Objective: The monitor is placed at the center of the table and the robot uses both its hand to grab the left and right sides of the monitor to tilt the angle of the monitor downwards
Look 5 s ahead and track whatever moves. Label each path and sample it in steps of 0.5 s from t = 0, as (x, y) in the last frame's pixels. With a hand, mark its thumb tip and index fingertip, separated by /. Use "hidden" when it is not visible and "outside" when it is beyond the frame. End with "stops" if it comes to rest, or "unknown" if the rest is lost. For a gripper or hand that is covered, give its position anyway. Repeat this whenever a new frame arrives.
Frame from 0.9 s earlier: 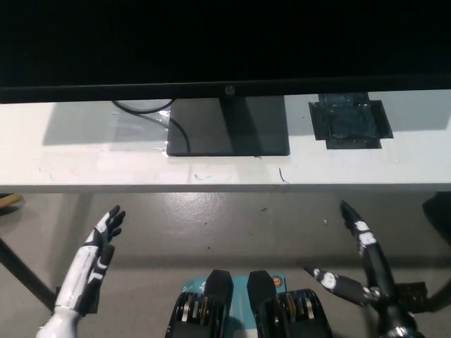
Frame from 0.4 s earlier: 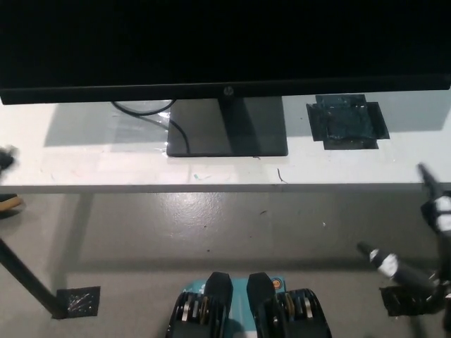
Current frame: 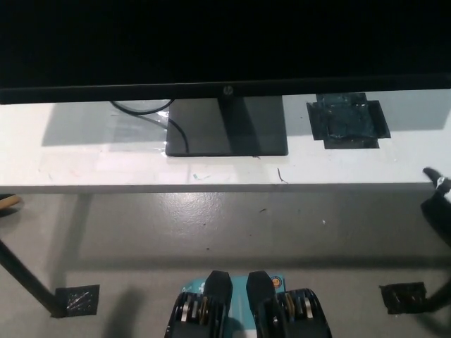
left robot hand: outside outside outside outside outside outside (29, 37)/(6, 14) (33, 49)/(12, 22) (27, 65)/(14, 33) (26, 73)/(16, 39) (49, 95)/(8, 56)
right robot hand: (424, 170)/(450, 113) (450, 107)/(450, 60) (447, 75)/(450, 35) (421, 61)/(450, 21) (411, 65)/(450, 23) (417, 71)/(450, 28) (414, 73)/(446, 30) (407, 70)/(437, 29) (400, 62)/(431, 24) (401, 62)/(430, 24) (411, 89)/(450, 46)

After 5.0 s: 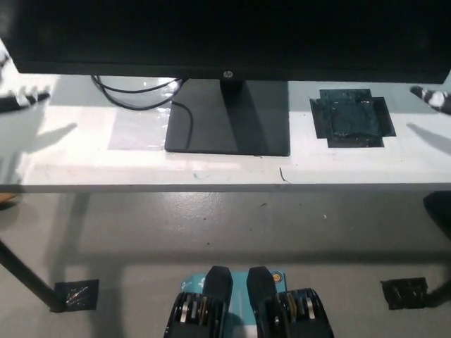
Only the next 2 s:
left robot hand: (49, 95)/(8, 56) (46, 187)/(20, 144) (75, 251)/(63, 191) (144, 263)/(149, 218) (140, 270)/(144, 229)
right robot hand: (411, 89)/(450, 46) outside (399, 223)/(450, 165) (292, 259)/(335, 200) (303, 272)/(346, 221)

